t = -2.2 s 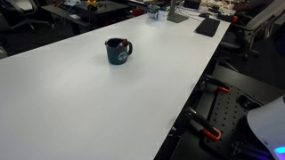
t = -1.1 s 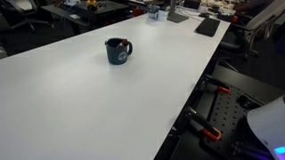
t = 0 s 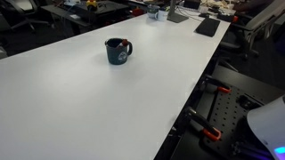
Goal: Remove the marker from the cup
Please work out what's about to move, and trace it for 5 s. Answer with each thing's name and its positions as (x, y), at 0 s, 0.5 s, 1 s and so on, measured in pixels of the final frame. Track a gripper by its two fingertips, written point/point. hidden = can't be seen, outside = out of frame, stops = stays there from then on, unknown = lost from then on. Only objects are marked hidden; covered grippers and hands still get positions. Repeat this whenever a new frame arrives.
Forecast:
gripper: outside outside outside outside outside outside outside (124, 6)/(128, 1) (125, 9)/(128, 3) (127, 18)/(130, 14) (128, 23)/(131, 18)

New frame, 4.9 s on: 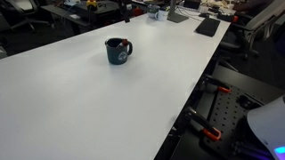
gripper: (128, 23)/(131, 18) (128, 23)/(131, 18) (130, 26)/(133, 22) (131, 28)/(134, 24) (131, 28)/(135, 24) (130, 30)/(134, 26) (130, 31)/(134, 27) (131, 32)/(134, 29) (123, 33)/(130, 28) (121, 32)/(130, 27) (121, 34)/(130, 28)

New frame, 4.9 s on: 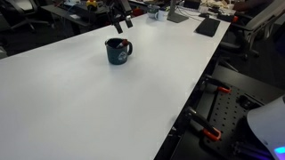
gripper: (121, 33)/(130, 28) (121, 38)/(130, 33) (121, 39)/(130, 34) (121, 40)/(130, 35) (123, 41)/(130, 38) (127, 42)/(128, 41) (127, 42)/(129, 41) (124, 40)/(130, 37) (121, 39)/(130, 34) (121, 39)/(129, 35) (120, 40)/(127, 36)

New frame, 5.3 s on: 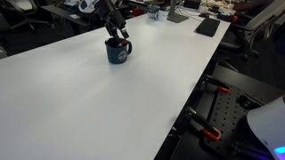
red-capped marker: (118, 47) (118, 47) (118, 49) (118, 51) (119, 50) (120, 41) (121, 32) (125, 25) (136, 30) (140, 43) (138, 53)
gripper: (120, 43)/(127, 39) (121, 44)/(126, 41) (123, 43)/(125, 41) (124, 42)/(125, 41) (124, 42)/(125, 41) (125, 32)/(126, 31) (127, 18)/(128, 18) (131, 15)/(132, 15) (140, 19)/(141, 19) (149, 32)/(150, 32) (152, 42)/(153, 43)

